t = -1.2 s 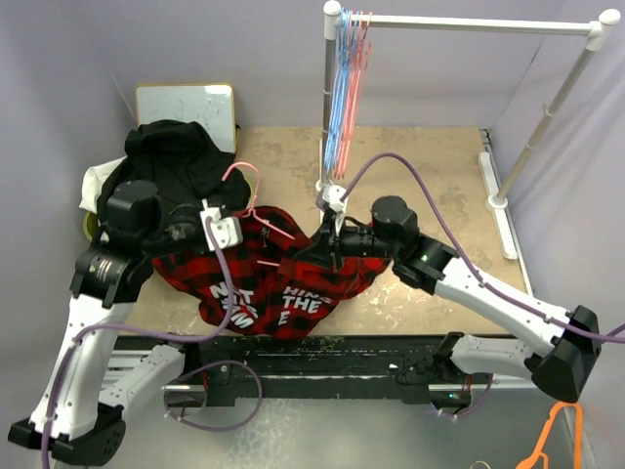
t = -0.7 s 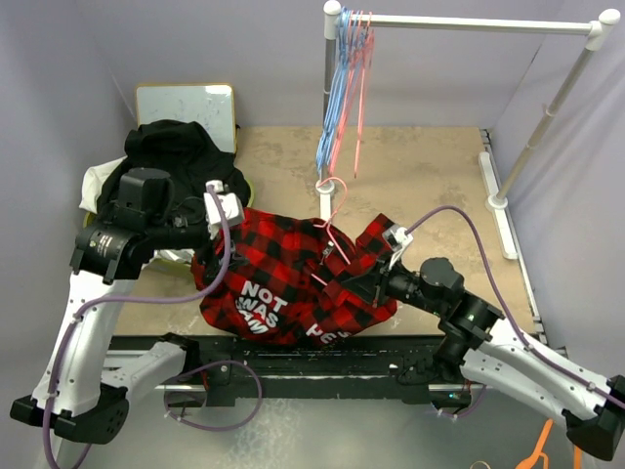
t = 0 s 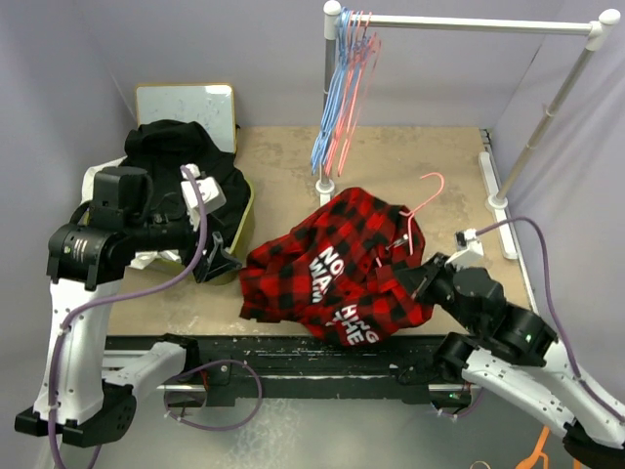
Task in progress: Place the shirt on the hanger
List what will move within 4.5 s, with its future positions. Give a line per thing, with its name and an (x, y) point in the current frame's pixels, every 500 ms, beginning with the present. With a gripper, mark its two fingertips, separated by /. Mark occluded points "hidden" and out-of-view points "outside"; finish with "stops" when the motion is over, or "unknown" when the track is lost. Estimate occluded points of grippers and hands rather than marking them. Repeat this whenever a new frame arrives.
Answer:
red and black plaid shirt: (344, 271) (373, 232) (387, 194) (402, 177) (435, 171) (444, 171) (448, 176) (450, 177) (452, 175) (455, 176)
pink plastic hanger: (403, 229) (435, 168) (446, 110) (454, 81) (483, 65) (502, 70) (514, 78) (520, 81) (522, 78) (527, 79)
robot's left gripper: (226, 225)/(242, 261) (224, 226)/(241, 257) (227, 224)/(243, 253) (227, 225)/(243, 253) (228, 226)/(244, 255) (229, 229)/(244, 257) (228, 230)/(244, 258) (228, 230)/(244, 257) (227, 228)/(244, 254) (222, 224)/(243, 247)
robot's right gripper: (395, 272)/(396, 273) (436, 217)/(437, 218) (418, 162)/(419, 162) (468, 118)/(470, 119) (475, 116)/(476, 116) (490, 120)/(491, 120) (500, 128)/(501, 129) (506, 129)/(511, 131) (504, 106)/(518, 111) (516, 73)/(561, 89)

